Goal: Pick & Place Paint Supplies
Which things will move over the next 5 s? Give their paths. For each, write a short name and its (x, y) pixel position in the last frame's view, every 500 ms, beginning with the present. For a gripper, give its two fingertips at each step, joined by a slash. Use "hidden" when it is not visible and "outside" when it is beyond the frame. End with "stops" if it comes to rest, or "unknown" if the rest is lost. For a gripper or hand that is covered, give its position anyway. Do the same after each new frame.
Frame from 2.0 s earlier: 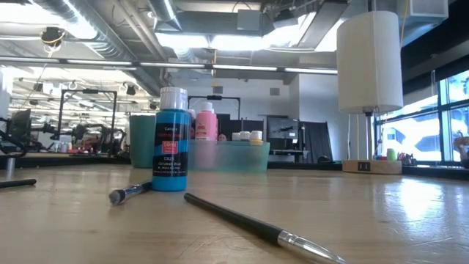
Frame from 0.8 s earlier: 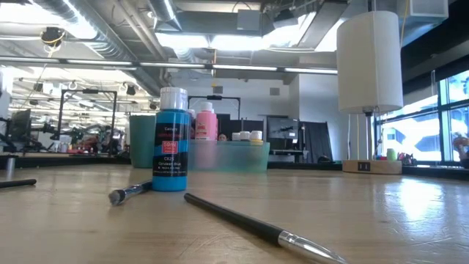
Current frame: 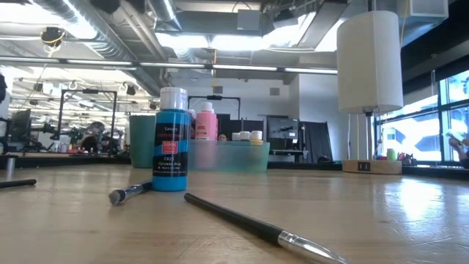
robot's left gripper: (141, 12)/(141, 13) (123, 36)/(123, 36) (132, 61)/(131, 61) (138, 78)/(138, 78) (137, 85)/(135, 85) (137, 86)/(134, 86) (142, 71)/(141, 73) (128, 62)/(124, 64) (96, 71)/(78, 72) (61, 54)/(39, 51) (18, 13)/outside

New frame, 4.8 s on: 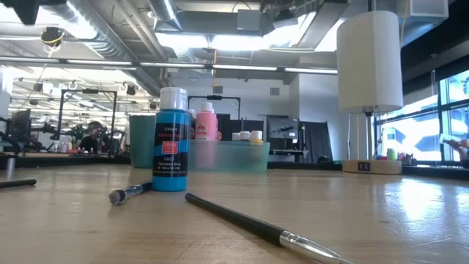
robot's left gripper: (30, 24)/(13, 8) outside outside outside outside outside outside outside outside outside outside

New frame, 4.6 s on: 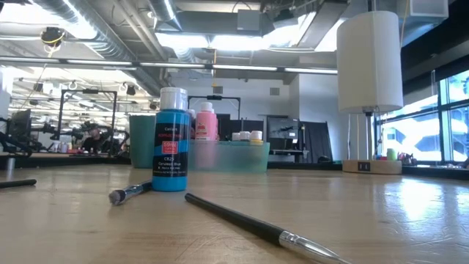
red paint bottle: hidden hidden hidden hidden hidden hidden hidden hidden (58, 6) (91, 10) (128, 9)
robot's left gripper: outside outside outside outside outside outside outside outside outside (109, 15)/(82, 2) outside

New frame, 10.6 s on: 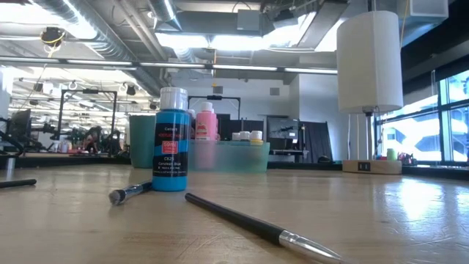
red paint bottle: hidden hidden hidden (272, 9) (308, 2) hidden hidden hidden (261, 119) (260, 127) (255, 132)
robot's left gripper: outside outside outside outside outside outside outside outside (153, 29)/(154, 31) (165, 64)/(167, 69) (173, 74)/(174, 77)
robot's right gripper: outside outside outside outside outside outside (235, 7)/(242, 11) (231, 65)/(237, 69) (251, 90)/(257, 93) (257, 111)/(263, 113) (253, 113)/(258, 114)

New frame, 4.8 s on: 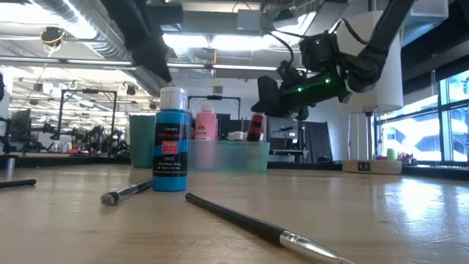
red paint bottle: (256, 130) (254, 135) (259, 142) (259, 145) (258, 147) (256, 148) stops
robot's left gripper: (167, 77)/(169, 81) (173, 71)/(173, 74) (175, 63)/(176, 65) (180, 61)/(181, 63) (180, 61)/(181, 63) (177, 63)/(178, 65) (162, 65)/(161, 67) (133, 61)/(130, 62) (89, 59)/(81, 54) (74, 63)/(75, 46) (18, 65)/(50, 47)
robot's right gripper: (253, 110)/(259, 112) (250, 116)/(256, 118) (254, 124)/(260, 125) (254, 129)/(260, 130) (253, 129)/(266, 131) (247, 97)/(261, 101) (279, 20)/(283, 40) outside/(298, 16) (303, 11)/(291, 37) (301, 8)/(287, 31) (283, 2)/(272, 14)

